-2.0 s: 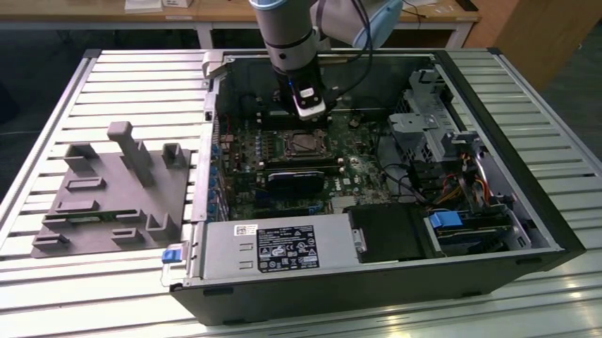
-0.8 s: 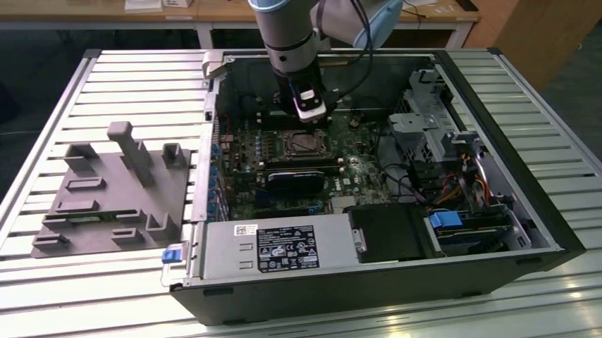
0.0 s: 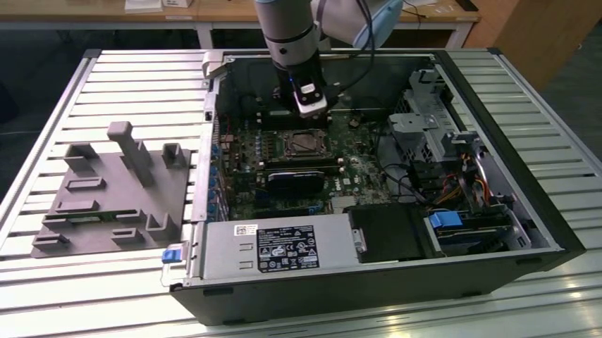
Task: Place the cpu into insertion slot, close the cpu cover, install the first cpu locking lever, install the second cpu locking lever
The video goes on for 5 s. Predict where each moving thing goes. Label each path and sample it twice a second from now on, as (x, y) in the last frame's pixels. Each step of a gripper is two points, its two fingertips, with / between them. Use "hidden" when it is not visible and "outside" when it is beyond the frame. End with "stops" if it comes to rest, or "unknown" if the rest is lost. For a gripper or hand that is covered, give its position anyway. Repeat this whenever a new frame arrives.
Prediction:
gripper: (313, 128)/(313, 128) (313, 124)/(313, 124) (313, 120)/(313, 120) (313, 120)/(313, 120) (310, 122)/(310, 122) (308, 125)/(308, 125) (309, 129)/(309, 129) (310, 132)/(310, 132) (310, 136)/(310, 136) stops

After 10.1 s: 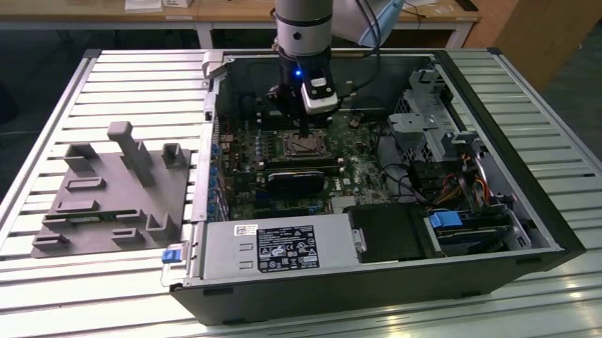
gripper: (306, 139)/(306, 139) (306, 142)/(306, 142) (307, 145)/(307, 145) (307, 147)/(307, 147) (308, 149)/(308, 149) (308, 150)/(308, 150) (308, 150)/(308, 150) (307, 153)/(307, 153) (305, 154)/(305, 154) stops

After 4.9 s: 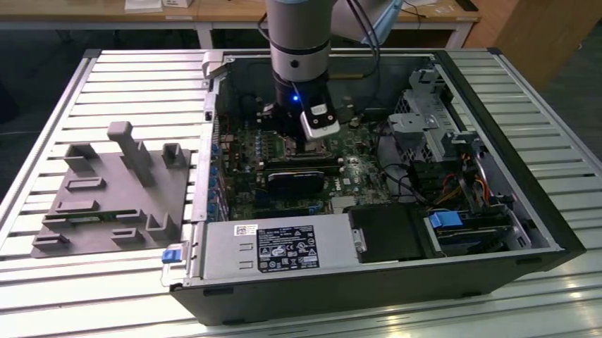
gripper: (302, 154)/(302, 154) (301, 154)/(301, 154) (300, 155)/(300, 155) (299, 155)/(299, 155) (299, 157)/(299, 157) (298, 158)/(298, 158) (296, 158)/(296, 158) (296, 159)/(296, 159) (294, 159)/(294, 159) stops

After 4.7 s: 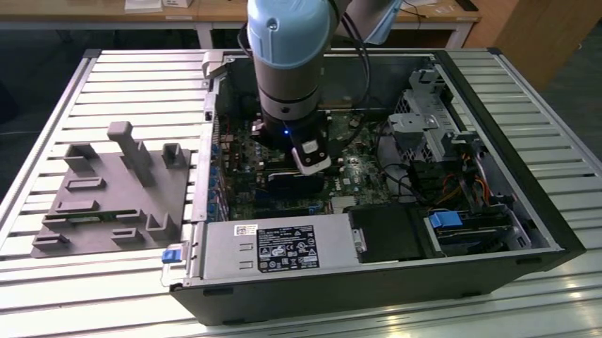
gripper: (292, 160)/(291, 160) (289, 160)/(289, 160) (288, 160)/(288, 160) (286, 160)/(286, 160) (285, 160)/(285, 160) (285, 160)/(285, 160) (284, 161)/(284, 161) (284, 161)/(284, 161) (284, 158)/(284, 158) (284, 153)/(284, 153) (285, 150)/(284, 150)

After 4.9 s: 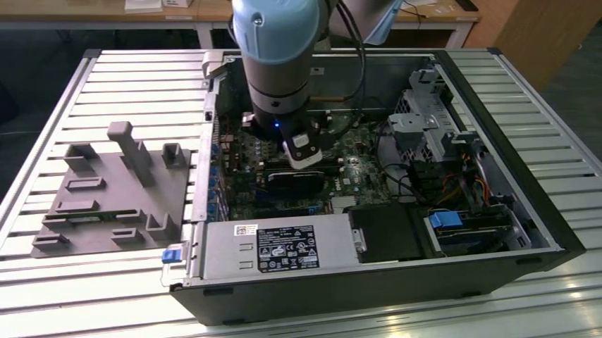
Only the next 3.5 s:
gripper: (284, 151)/(284, 151) (291, 150)/(291, 150) (302, 149)/(301, 149) (308, 149)/(308, 149) stops

